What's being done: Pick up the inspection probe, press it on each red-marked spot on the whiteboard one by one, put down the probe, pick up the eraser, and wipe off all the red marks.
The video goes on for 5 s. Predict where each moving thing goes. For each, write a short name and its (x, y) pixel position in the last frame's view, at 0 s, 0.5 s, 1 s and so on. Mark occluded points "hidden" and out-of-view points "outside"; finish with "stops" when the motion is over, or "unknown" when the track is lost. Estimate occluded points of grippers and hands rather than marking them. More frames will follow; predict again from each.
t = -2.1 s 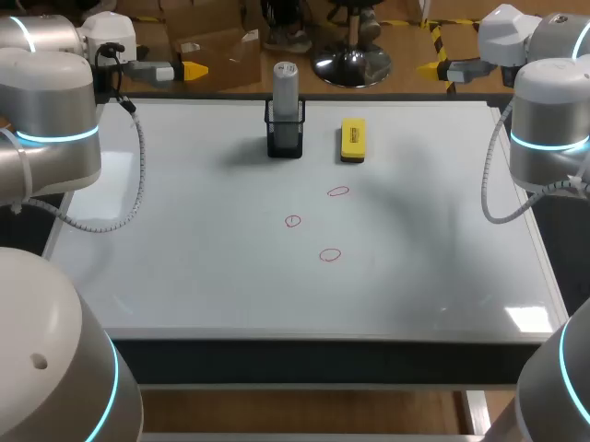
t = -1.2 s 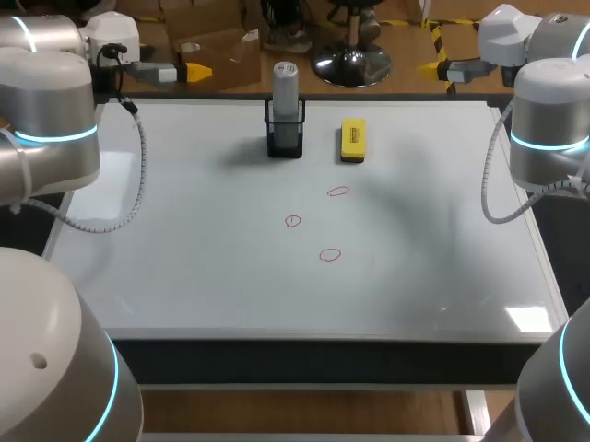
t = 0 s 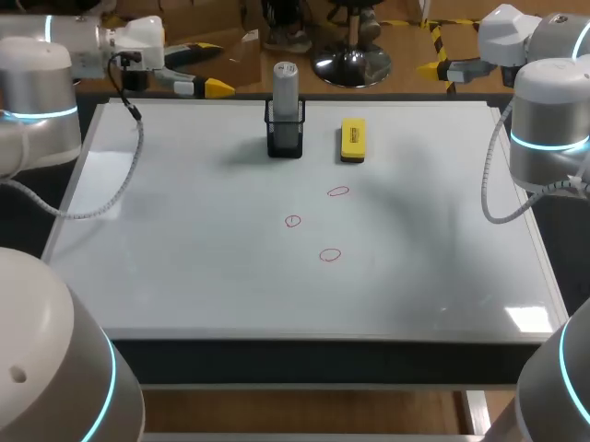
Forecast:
grey cylindrical inspection probe: (286, 106) (286, 106) (286, 106) (286, 106) (286, 106) (286, 106) (285, 102) (282, 88) (273, 65) (246, 60) (205, 75)
robot's left gripper: (227, 67) (250, 74) (272, 82) (290, 87) (299, 88) (298, 87) (296, 85) (295, 65) (289, 35) (254, 27) (213, 50)

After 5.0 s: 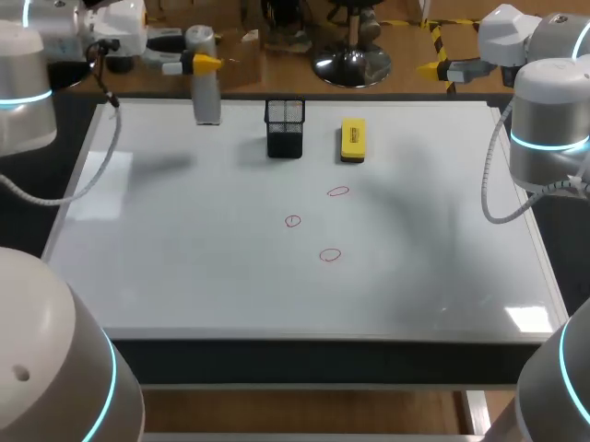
grey cylindrical inspection probe: (205, 75) (185, 89) stops
robot's left gripper: (213, 50) (194, 63) stops
robot's right gripper: (447, 49) (447, 49) (447, 49) (429, 67) (418, 76) (412, 72) (410, 70) (388, 93) (365, 107) (362, 121) (356, 130)

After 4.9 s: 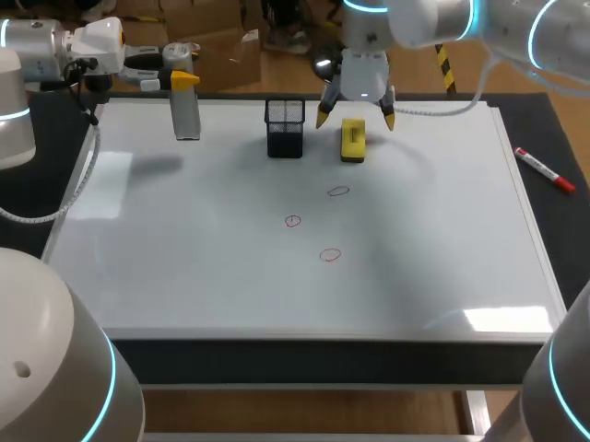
grey cylindrical inspection probe: (183, 92) (183, 92) (183, 92) (183, 92) (183, 92) (183, 92) (183, 92) (183, 92) (190, 97) (225, 123) (256, 150)
yellow whiteboard eraser: (353, 140) (353, 140) (353, 140) (376, 130) (416, 132) (454, 155) (467, 164) (473, 168) (478, 171) stops
robot's left gripper: (191, 65) (191, 65) (191, 65) (191, 65) (191, 65) (191, 65) (191, 65) (191, 65) (194, 67) (231, 94) (269, 128)
robot's right gripper: (356, 128) (356, 135) (357, 140) (375, 128) (422, 125) (461, 153) (482, 169) stops

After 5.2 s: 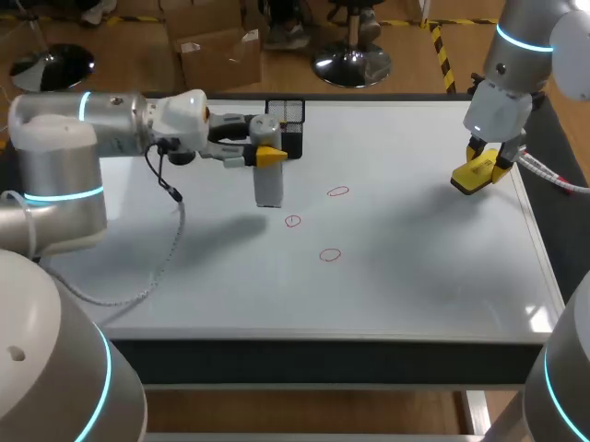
grey cylindrical inspection probe: (267, 161) (277, 171) (284, 179) (289, 183) (291, 184) (290, 184) (274, 183) (234, 188) (189, 195) (145, 202) (134, 203)
robot's left gripper: (279, 136) (293, 146) (296, 154) (302, 157) (304, 160) (302, 160) (288, 157) (244, 161) (191, 165) (149, 171) (136, 171)

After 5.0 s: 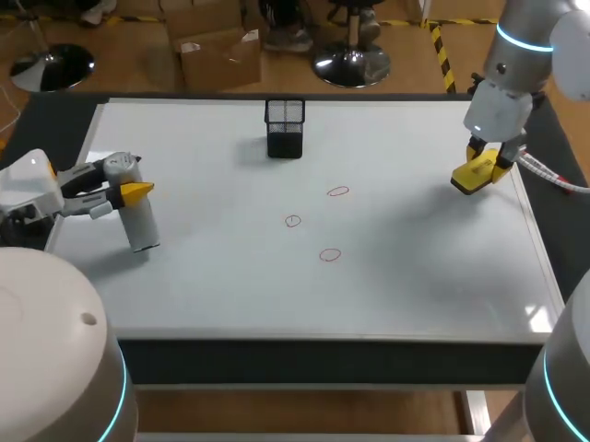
yellow whiteboard eraser: (478, 171) (439, 179) (399, 187) (338, 203) (291, 212) (276, 212) (274, 213) (279, 215) (293, 213) (311, 208) (319, 204)
robot's right gripper: (485, 170) (473, 172) (405, 184) (342, 197) (293, 207) (278, 209) (276, 208) (280, 212) (296, 209) (313, 207) (336, 194)

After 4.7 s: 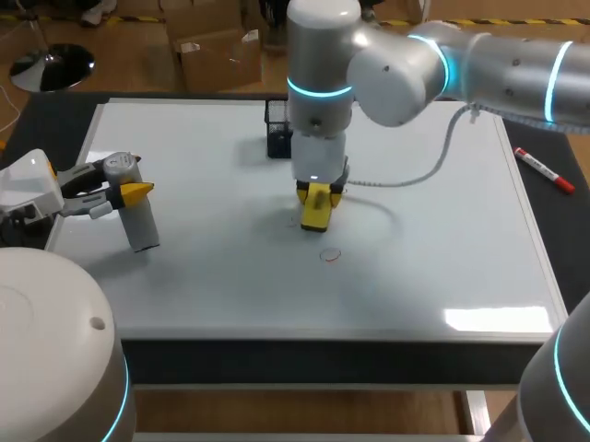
yellow whiteboard eraser: (318, 205) (319, 204) (294, 209) (276, 216) (282, 217) (299, 215) (339, 213) (392, 209) (445, 206) (478, 211) (490, 219)
robot's right gripper: (322, 201) (328, 197) (289, 204) (276, 211) (282, 214) (300, 212) (325, 201) (383, 188) (449, 193) (491, 214) (498, 217)

